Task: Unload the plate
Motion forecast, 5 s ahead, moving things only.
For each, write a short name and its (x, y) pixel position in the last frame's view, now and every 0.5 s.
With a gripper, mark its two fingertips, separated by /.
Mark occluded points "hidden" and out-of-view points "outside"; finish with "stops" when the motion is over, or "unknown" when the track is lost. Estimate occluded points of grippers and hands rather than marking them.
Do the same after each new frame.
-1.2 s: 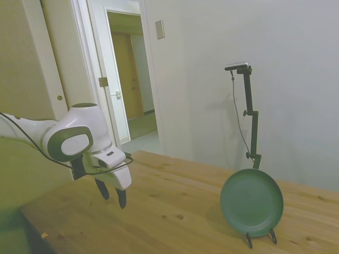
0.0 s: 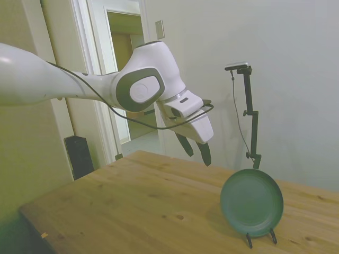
green plate: (252, 203) (252, 203) (252, 203) (251, 202) (251, 202) (250, 201) (250, 200) (250, 193) (236, 174) (204, 152) (188, 170)
gripper: (209, 163)/(193, 155) (232, 164)/(213, 152) (241, 179)/(221, 165) (234, 180)/(215, 168) (244, 188)/(225, 175) (240, 184)/(229, 177) (234, 180)/(232, 179) (233, 175)/(233, 175) (223, 155)/(223, 155) (183, 131)/(183, 131) (174, 154)/(174, 154)

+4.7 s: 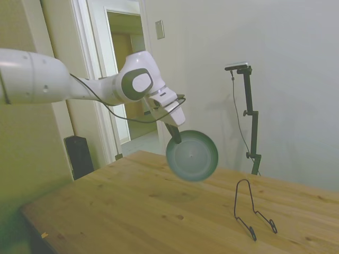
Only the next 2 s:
green plate: (192, 156) (185, 179) (193, 194) (196, 196) (197, 197)
gripper: (180, 139)/(180, 139) (177, 163)/(177, 163) (183, 181)/(183, 181) (187, 183)/(187, 183) (188, 182)/(187, 182)

